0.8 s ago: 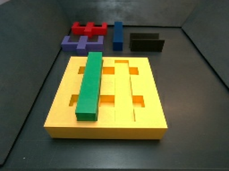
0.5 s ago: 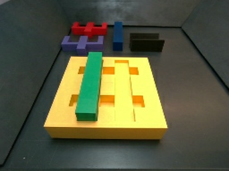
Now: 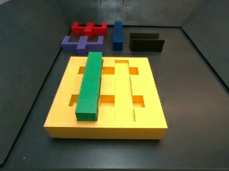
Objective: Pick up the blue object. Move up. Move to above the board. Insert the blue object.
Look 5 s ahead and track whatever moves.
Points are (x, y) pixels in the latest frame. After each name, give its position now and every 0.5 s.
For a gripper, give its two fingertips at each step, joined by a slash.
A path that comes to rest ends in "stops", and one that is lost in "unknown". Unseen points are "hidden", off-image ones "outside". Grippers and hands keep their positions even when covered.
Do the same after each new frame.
blue rectangular bar: (118, 35) (118, 35) (118, 35) (118, 35) (116, 35) (114, 35) (115, 35) (115, 35) (115, 26) (115, 5) hidden
robot gripper: (100, 5)/(125, 6) (102, 17)/(124, 18) (104, 29)/(125, 29) (105, 34)/(126, 34) (107, 35)/(122, 35) (109, 34)/(120, 34) (110, 35)/(121, 35) (110, 34)/(121, 34) (109, 27)/(121, 27) outside outside

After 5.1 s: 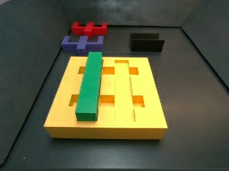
blue rectangular bar: hidden hidden hidden hidden hidden (138, 27) (143, 61) (135, 78) (131, 81) (127, 83) (124, 85)
robot gripper: outside outside outside outside outside (121, 26)/(147, 26) (129, 60)/(152, 60) (123, 76)/(143, 76) (119, 79)/(139, 79) (116, 82)/(136, 82) (113, 84)/(133, 84)

